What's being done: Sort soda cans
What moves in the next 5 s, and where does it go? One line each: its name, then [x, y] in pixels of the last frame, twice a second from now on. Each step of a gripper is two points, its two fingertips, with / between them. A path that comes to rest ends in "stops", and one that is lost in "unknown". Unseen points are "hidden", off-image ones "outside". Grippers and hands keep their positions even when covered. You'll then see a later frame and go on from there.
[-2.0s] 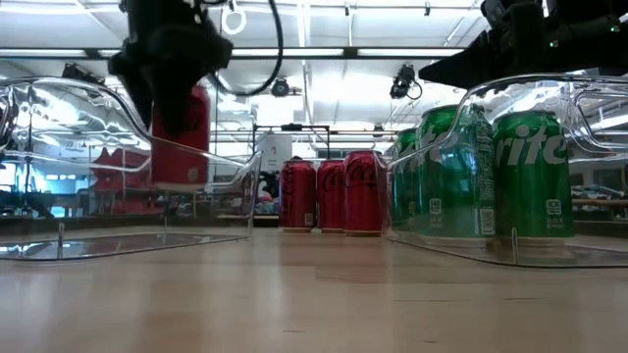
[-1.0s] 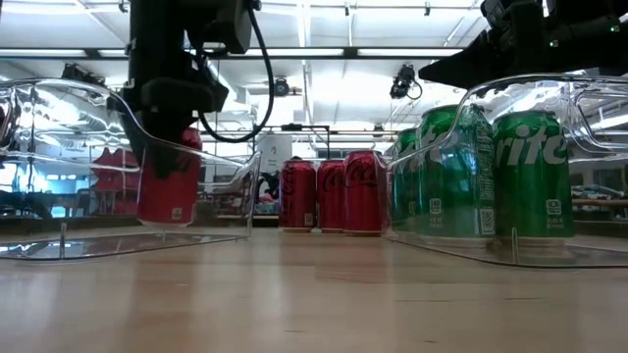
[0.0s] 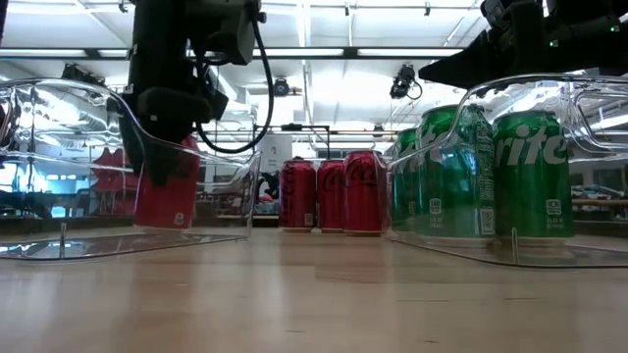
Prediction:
red Coca-Cola can: [297, 196] [297, 196] [297, 196] [297, 196] [297, 196] [297, 196] [297, 196] [296, 196] [289, 186] [280, 135] [263, 90]
robot's left gripper: [142, 177]/[158, 187] [138, 142]/[150, 152] [182, 105]/[194, 105] [274, 98]/[276, 96] [292, 127]/[304, 117] [282, 153]/[304, 148] [286, 161]/[309, 153] [288, 175]/[311, 169] [280, 180]/[293, 180] [285, 119]/[297, 115] [246, 70]/[261, 57]

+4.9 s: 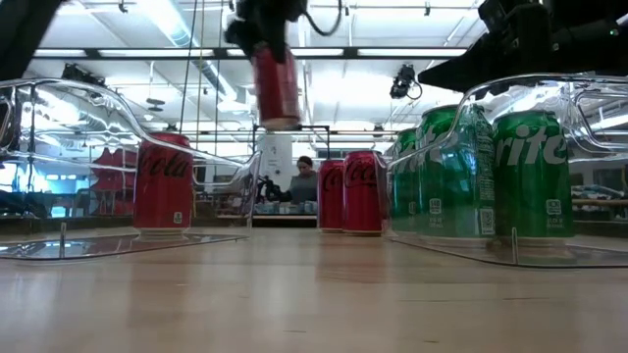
red Coca-Cola can: [164, 183] [161, 183] [159, 183] [156, 183] [152, 184] stops
red Coca-Cola can: [276, 85] [210, 109] [143, 134] [88, 156] [78, 168] [69, 181] [70, 181] [72, 181] [75, 181] [79, 182] [84, 182]
clear plastic bin: [113, 171] [105, 172] [97, 173] [88, 175] [77, 178] [67, 181] [68, 182] stops
robot's left gripper: [265, 76]/[279, 65] [137, 46]/[157, 26] [79, 92]/[100, 87] [76, 136]/[97, 134] [59, 150]/[78, 155] [57, 144]/[81, 156] [52, 139]/[70, 152] [76, 132]/[96, 143] [68, 101]/[84, 101] [11, 120]/[11, 120] [35, 162]/[35, 162]

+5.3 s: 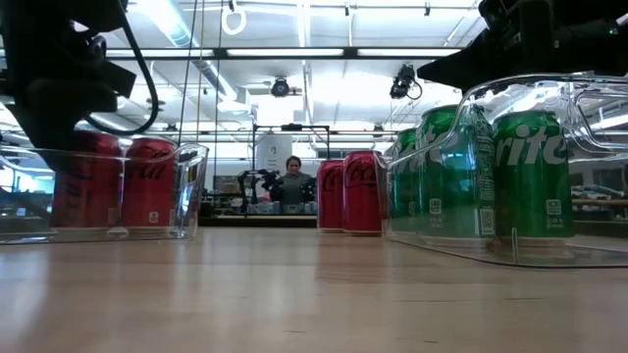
red Coca-Cola can: [149, 185] [150, 185] [150, 185] [151, 185] [151, 185] [151, 185] [151, 185] [151, 185] [166, 186] [183, 187] [185, 187]
red Coca-Cola can: [87, 182] [90, 182] [90, 182] [91, 182] [91, 182] [91, 182] [91, 182] [91, 182] [110, 183] [133, 184] [137, 184]
red Coca-Cola can: [365, 193] [365, 193] [365, 193] [365, 193] [362, 192] [347, 184] [281, 110] [205, 89] [200, 147] [217, 180] [219, 185]
clear plastic bin: [73, 182] [75, 182] [75, 182] [77, 182] [77, 182] [77, 182] [77, 182] [77, 182] [99, 182] [125, 181] [129, 181]
robot's left gripper: [60, 171]/[60, 171] [71, 139]/[71, 139] [176, 61]/[176, 61] [207, 74]/[207, 74] [206, 69]/[206, 69] [195, 81]/[195, 81] [200, 77]/[200, 77] [198, 37]/[198, 37] [197, 30]/[197, 30] stops
robot's right gripper: [418, 74]/[418, 74] [418, 74]/[418, 74] [403, 78]/[403, 79] [351, 124]/[358, 126] [352, 147]/[369, 149] [340, 160]/[352, 165] [284, 38]/[294, 59] [183, 10]/[202, 33] [181, 104]/[200, 113] [203, 147]/[220, 150] [202, 151]/[224, 153]

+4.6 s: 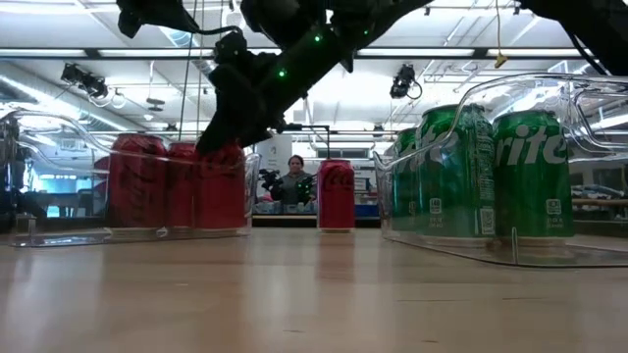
red Coca-Cola can: [336, 196] [336, 196] [336, 196] [336, 196] [337, 196] [331, 173] [238, 58] [183, 118] [174, 168] [168, 183] [171, 183]
robot's left gripper: [199, 30]/[199, 30] [199, 30]/[199, 30] [197, 32]/[197, 32] [196, 34]/[196, 34] [196, 34]/[196, 34] [196, 34]/[196, 34] [203, 43]/[203, 43] stops
robot's right gripper: [204, 150]/[221, 152] [202, 149]/[225, 152] [259, 63]/[273, 71] [321, 138]/[334, 137] [324, 174]/[337, 175] [321, 155]/[326, 159] [240, 22]/[248, 44] [165, 71]/[182, 84] [163, 144]/[182, 145] [158, 147]/[183, 146] [211, 75]/[215, 77]

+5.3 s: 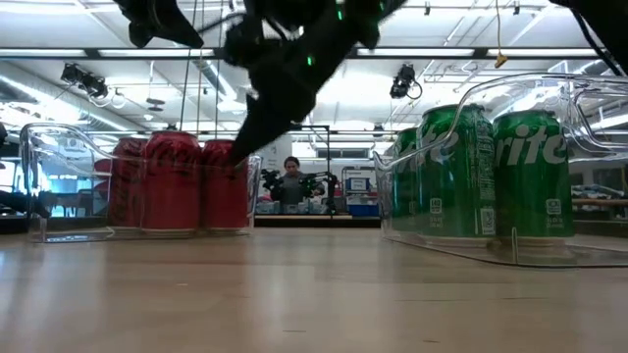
red Coca-Cola can: [224, 187] [220, 190] [218, 191] [216, 191] [211, 193] stops
red Coca-Cola can: [171, 183] [179, 186] [180, 187] [182, 188] [184, 190] stops
clear plastic bin: [520, 174] [520, 174] [520, 174] [520, 174] [520, 174] [520, 174] [520, 174] [457, 175] [380, 176] [309, 174] [296, 175]
green Sprite can: [456, 176] [456, 176] [456, 176] [456, 176] [456, 176] [456, 176] [456, 176] [389, 177] [318, 177] [249, 176] [238, 177]
green Sprite can: [531, 178] [531, 178] [531, 178] [531, 178] [531, 178] [531, 178] [531, 178] [457, 180] [384, 180] [320, 180] [307, 181]
green Sprite can: [420, 184] [420, 184] [420, 184] [420, 184] [420, 184] [420, 184] [420, 184] [367, 185] [322, 185] [269, 185] [259, 185]
robot's left gripper: [204, 45]/[204, 45] [205, 45]/[205, 45] [214, 73]/[214, 73] [230, 157]/[230, 157] [241, 182]/[241, 182] [264, 174]/[264, 174] [290, 146]/[290, 146] [268, 150]/[268, 150] [241, 118]/[241, 118] [260, 80]/[260, 80] outside
robot's right gripper: [232, 158]/[233, 158] [237, 179]/[237, 179] [275, 140]/[275, 140] [393, 93]/[393, 93] [419, 102]/[419, 102] [531, 127]/[531, 127] [578, 192]/[578, 192] [488, 190]/[488, 190] [410, 199]/[410, 199] [333, 162]/[333, 162] [347, 123]/[347, 123]

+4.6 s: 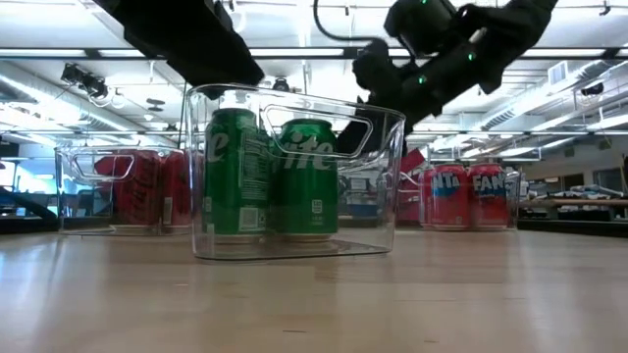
clear plastic bin: [295, 174] [296, 175] [296, 177] [290, 182] [281, 187] [268, 189] [255, 189] [257, 192] [272, 195] [277, 197] [278, 197]
green Sprite can: [235, 176] [238, 177] [241, 179] [246, 182] [251, 186] [248, 187] [243, 187] [251, 190] [262, 195] [268, 197] [269, 197]
green Sprite can: [307, 180] [307, 181] [306, 181] [306, 184] [305, 187] [301, 187] [295, 188] [295, 191] [299, 195] [303, 197] [304, 197]
robot's left gripper: [255, 73]/[255, 73] [228, 19]/[228, 19] [243, 125]/[243, 125] [203, 170]/[203, 170] [206, 100]/[206, 100] [253, 137]/[253, 137] [285, 167]/[285, 167] [293, 182]/[293, 182] [310, 174]/[310, 174] [311, 172]/[311, 172] [314, 170]/[314, 170]
robot's right gripper: [329, 155]/[329, 155] [350, 120]/[350, 120] [356, 127]/[356, 127] [367, 141]/[367, 141] [383, 151]/[383, 151] [345, 182]/[345, 182] [331, 174]/[331, 174] [328, 157]/[328, 157] [369, 130]/[369, 130] [391, 148]/[391, 149] [386, 156]/[396, 160]

